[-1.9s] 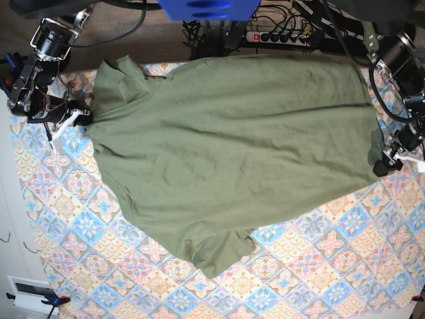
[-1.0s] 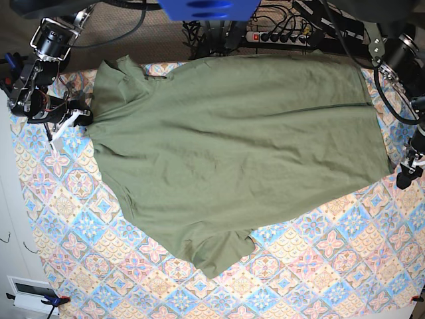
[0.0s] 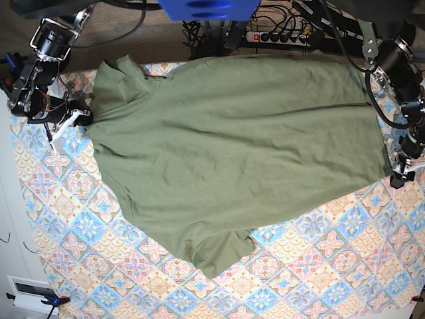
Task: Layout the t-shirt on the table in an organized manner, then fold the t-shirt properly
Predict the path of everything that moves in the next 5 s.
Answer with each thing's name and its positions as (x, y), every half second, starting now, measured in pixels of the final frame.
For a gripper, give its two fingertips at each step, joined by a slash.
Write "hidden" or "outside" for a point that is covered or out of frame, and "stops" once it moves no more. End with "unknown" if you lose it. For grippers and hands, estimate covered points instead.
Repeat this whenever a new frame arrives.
green t-shirt: (223, 146) (223, 146) (220, 147) (217, 152) (214, 160) (211, 169) stops
robot's left gripper: (394, 170)/(389, 186) (382, 172)/(375, 188) (363, 190)/(362, 191) (335, 253)/(334, 254) (366, 263)/(359, 271) (363, 222)/(353, 233) (357, 169)/(344, 174) (342, 116)/(329, 119) (343, 106)/(331, 112) (332, 110)/(321, 115) (313, 107)/(312, 107)
robot's right gripper: (91, 113)/(91, 113) (91, 113)/(91, 113) (91, 113)/(91, 112) (77, 129)/(77, 129) (74, 128)/(74, 128) (75, 127)/(74, 127) (80, 128)/(80, 128) (81, 127)/(81, 127) stops

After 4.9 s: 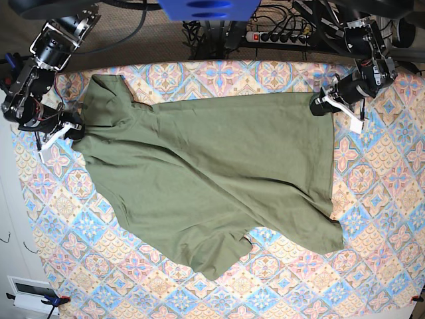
green t-shirt: (211, 169) (212, 168) (226, 161) stops
robot's left gripper: (314, 106)/(311, 107) (336, 107)/(336, 107) (342, 83)/(342, 83) (363, 70)/(350, 62) (374, 72)/(361, 67) (367, 63)/(354, 60) (358, 62)/(345, 60) (359, 78)/(347, 76) (359, 78)/(348, 77) (332, 77)/(326, 76) (337, 77)/(337, 77)
robot's right gripper: (84, 128)/(83, 128) (78, 119)/(77, 119) (67, 115)/(67, 114) (71, 107)/(67, 107) (96, 121)/(88, 121) (97, 111)/(88, 111) (108, 116)/(96, 116) (111, 117)/(99, 118) (111, 119)/(99, 119) (110, 124)/(98, 124) (113, 120)/(106, 121)

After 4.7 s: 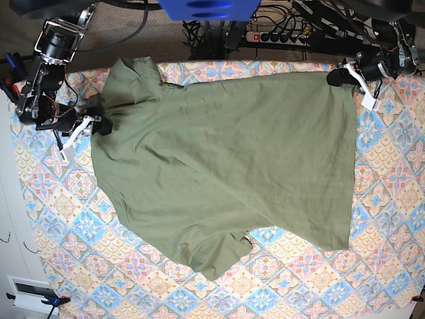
green t-shirt: (227, 159) (228, 159) (229, 158) (230, 158) (230, 158) (230, 158) (228, 147) (231, 144) (233, 138) (237, 132) (238, 153)
robot's left gripper: (330, 74)/(329, 74) (342, 80)/(341, 80) (343, 86)/(342, 85) (343, 85)/(342, 85) (342, 86)/(342, 86) (343, 86)/(343, 86) (347, 79)/(346, 79) (353, 66)/(353, 66) (361, 61)/(360, 61) (374, 62)/(374, 61) (379, 88)/(378, 88)
robot's right gripper: (111, 122)/(98, 123) (107, 118)/(104, 117) (114, 104)/(102, 104) (117, 80)/(106, 80) (128, 70)/(117, 72) (129, 65)/(129, 65) (116, 53)/(116, 53) (115, 52)/(115, 52) (111, 44)/(111, 44) (107, 51)/(107, 51) (101, 106)/(101, 106)

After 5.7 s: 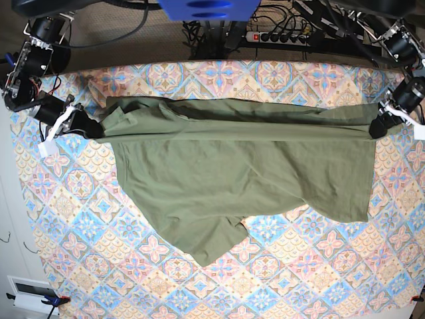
robot's left gripper: (370, 130)/(369, 130) (362, 145)/(361, 145) (357, 143)/(345, 146) (372, 126)/(360, 127) (366, 110)/(354, 112) (368, 97)/(358, 102) (354, 115)/(345, 121) (349, 114)/(349, 114) stops
robot's right gripper: (102, 127)/(102, 127) (120, 129)/(119, 129) (124, 107)/(121, 107) (131, 96)/(123, 99) (132, 91)/(125, 94) (132, 89)/(125, 93) (133, 89)/(125, 93) (129, 84)/(121, 87) (120, 84)/(109, 87) (132, 104)/(120, 106) (127, 100)/(127, 100)

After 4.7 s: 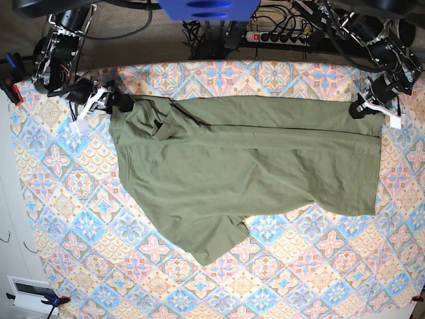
green t-shirt: (239, 161) (237, 159) (230, 145) (225, 135) (218, 135) (213, 135) stops
robot's left gripper: (350, 111)/(349, 111) (348, 106)/(348, 107) (345, 92)/(344, 93) (353, 77)/(352, 77) (357, 66)/(343, 71) (387, 86)/(375, 92) (395, 149)/(381, 157) (373, 176)/(355, 182) (360, 167)/(344, 175) (359, 166)/(348, 173) (334, 169)/(333, 169)
robot's right gripper: (133, 99)/(123, 100) (115, 102)/(114, 102) (91, 92)/(91, 91) (93, 83)/(92, 83) (85, 84)/(82, 84) (70, 87)/(64, 87) (79, 132)/(73, 133) (94, 150)/(87, 151) (98, 153)/(91, 154) (97, 155)/(91, 155) (92, 161)/(85, 163)

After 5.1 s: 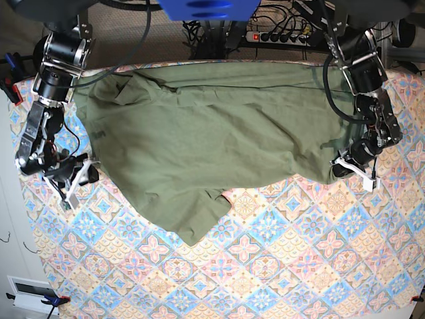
green t-shirt: (212, 135) (211, 135) (211, 136) (210, 138) (209, 139) (203, 141) (198, 136) (194, 128) (190, 122) (190, 118) (189, 118)
robot's left gripper: (333, 167)/(332, 167) (342, 162)/(341, 162) (344, 162)/(343, 162) (344, 162)/(343, 162) (344, 173)/(343, 173) (336, 180)/(336, 180) (351, 172)/(350, 172) (354, 151)/(353, 151) (348, 130)/(347, 130) (348, 108)/(347, 108) (346, 107)/(337, 105)
robot's right gripper: (96, 170)/(88, 172) (118, 177)/(108, 182) (131, 184)/(121, 189) (126, 190)/(126, 190) (112, 192)/(112, 192) (93, 186)/(93, 186) (78, 183)/(78, 184) (65, 164)/(64, 164) (69, 155)/(69, 155) (71, 132)/(70, 132) (58, 140)/(49, 144)

